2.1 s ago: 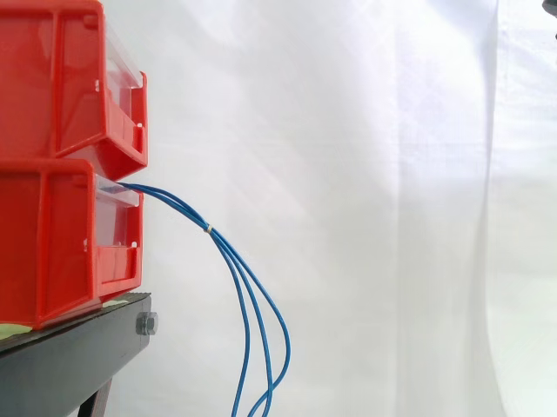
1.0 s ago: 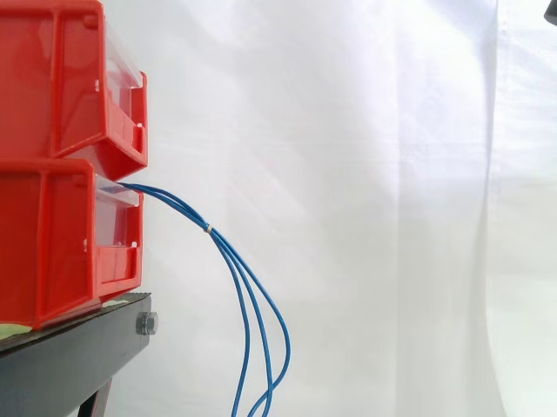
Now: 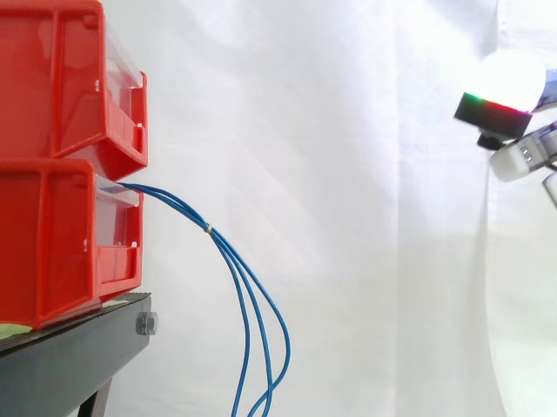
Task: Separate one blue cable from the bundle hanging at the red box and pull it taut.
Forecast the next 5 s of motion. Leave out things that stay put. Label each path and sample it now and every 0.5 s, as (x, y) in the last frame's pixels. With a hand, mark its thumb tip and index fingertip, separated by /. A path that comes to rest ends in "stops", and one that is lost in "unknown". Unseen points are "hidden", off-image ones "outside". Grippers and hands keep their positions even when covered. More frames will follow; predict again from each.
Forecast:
blue cable: (231, 267) (231, 267) (231, 267) (231, 267) (231, 267) (231, 267) (231, 267) (234, 266) (238, 264) (247, 259) (248, 258)
blue cable: (238, 267) (238, 267) (238, 267) (238, 267) (238, 267) (238, 267) (238, 267) (240, 266) (243, 264) (250, 262) (251, 262)
blue cable: (249, 271) (249, 271) (249, 271) (249, 271) (249, 271) (249, 271) (249, 271) (252, 269) (257, 266) (265, 262) (267, 262)
five-fingered robot hand: (555, 0)/(496, 76) (510, 70)/(423, 151) (462, 141)/(350, 226) (426, 165)/(313, 249) (383, 200)/(277, 275) (347, 215)/(233, 293) (303, 235)/(181, 317) (296, 228)/(172, 306) (300, 226)/(178, 295) (304, 224)/(198, 303) (313, 228)/(212, 303)

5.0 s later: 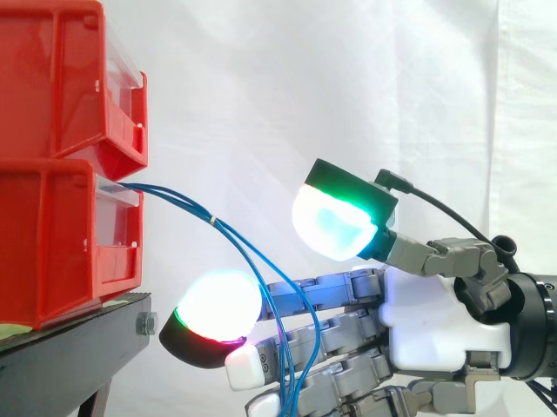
blue cable: (248, 258) (279, 241) (295, 226) (298, 225) (298, 224) (292, 231) (280, 247) (284, 248) (284, 244) (278, 252) (272, 250)
blue cable: (251, 262) (285, 235) (300, 215) (302, 215) (301, 214) (296, 219) (286, 233) (290, 230) (289, 230) (282, 242) (261, 254)
blue cable: (267, 262) (291, 235) (309, 219) (312, 219) (311, 215) (304, 221) (291, 236) (294, 234) (294, 234) (287, 241) (269, 252)
yellow twist tie: (212, 220) (222, 199) (232, 183) (240, 183) (245, 184) (244, 191) (243, 205) (252, 207) (249, 203) (261, 223) (258, 251)
five-fingered robot hand: (313, 228)/(212, 303) (313, 198)/(237, 239) (312, 173)/(252, 215) (311, 183)/(264, 213) (305, 179)/(268, 213) (305, 187)/(262, 222) (310, 220)/(254, 242) (294, 180)/(264, 244) (296, 212)/(259, 240) (324, 215)/(263, 256) (319, 219)/(262, 265)

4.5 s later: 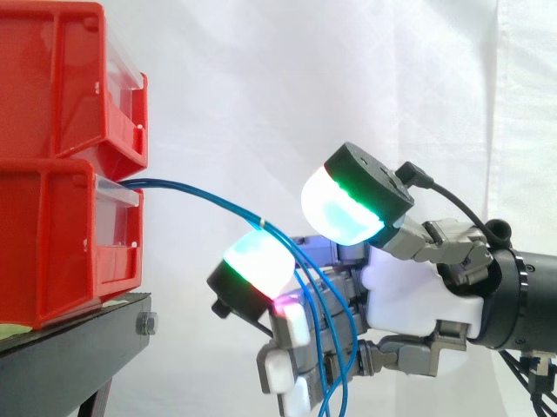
blue cable: (278, 252) (272, 250) (266, 249) (265, 248) (265, 246) (277, 240) (293, 233) (309, 226) (304, 229) (299, 235) (311, 237)
blue cable: (282, 242) (261, 254) (239, 267) (235, 269) (233, 269) (231, 270) stops
blue cable: (287, 241) (269, 252) (252, 264) (248, 267) (244, 269) (242, 270) stops
yellow twist tie: (261, 223) (258, 251) (255, 279) (255, 286) (253, 292) stops
five-fingered robot hand: (324, 215)/(263, 256) (319, 219)/(262, 265) (315, 222)/(260, 274) (300, 213)/(264, 275) (302, 212)/(261, 270) (307, 200)/(264, 258) (311, 185)/(268, 244) (315, 170)/(272, 231) (313, 179)/(270, 243) (309, 189)/(265, 256) (304, 182)/(261, 252)

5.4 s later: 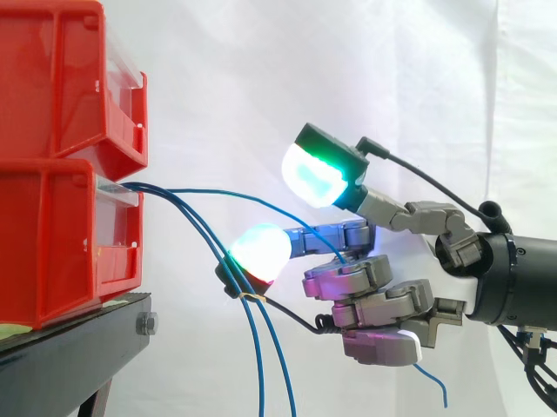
five-fingered robot hand: (300, 181)/(263, 248) (302, 185)/(267, 245) (305, 190)/(270, 242) (306, 195)/(273, 240) (302, 200)/(273, 240) (299, 208)/(273, 242) (306, 200)/(272, 242) (305, 200)/(274, 244) (300, 212)/(274, 245) (307, 208)/(274, 244) (313, 215)/(275, 245)

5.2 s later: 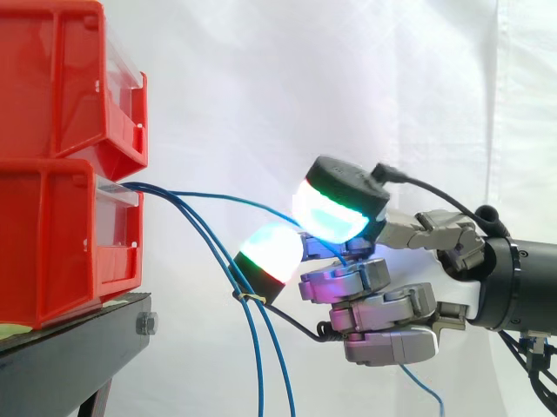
blue cable: (309, 234) (310, 234) (308, 233) (311, 232) (308, 236) (305, 239) (305, 242) (305, 256) (303, 267) (294, 249) (305, 277)
blue cable: (228, 270) (228, 270) (227, 270) (227, 270) (226, 270) (224, 271) (223, 271) (221, 271) (203, 272) (167, 272) (211, 270)
blue cable: (238, 269) (238, 269) (237, 269) (238, 269) (237, 269) (235, 270) (234, 270) (232, 271) (223, 272) (210, 274) (224, 269)
yellow twist tie: (252, 297) (252, 297) (252, 297) (252, 297) (251, 298) (250, 298) (250, 299) (249, 308) (235, 335) (198, 374) (251, 405)
five-fingered robot hand: (315, 218)/(275, 246) (300, 207)/(277, 249) (307, 221)/(277, 249) (304, 205)/(279, 249) (302, 207)/(280, 251) (307, 222)/(280, 252) (311, 226)/(280, 253) (316, 242)/(286, 269) (340, 264)/(312, 292) (384, 266)/(352, 295) (426, 313)/(398, 341)

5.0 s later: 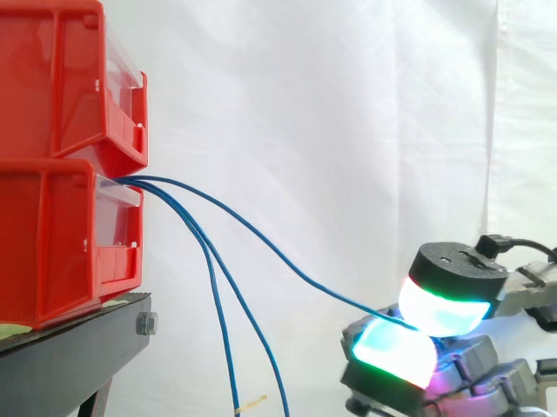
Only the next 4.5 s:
blue cable: (305, 277) (282, 280) (266, 289) stops
five-fingered robot hand: (426, 313)/(398, 341) (396, 319)/(368, 343) (382, 338)/(356, 356) stops

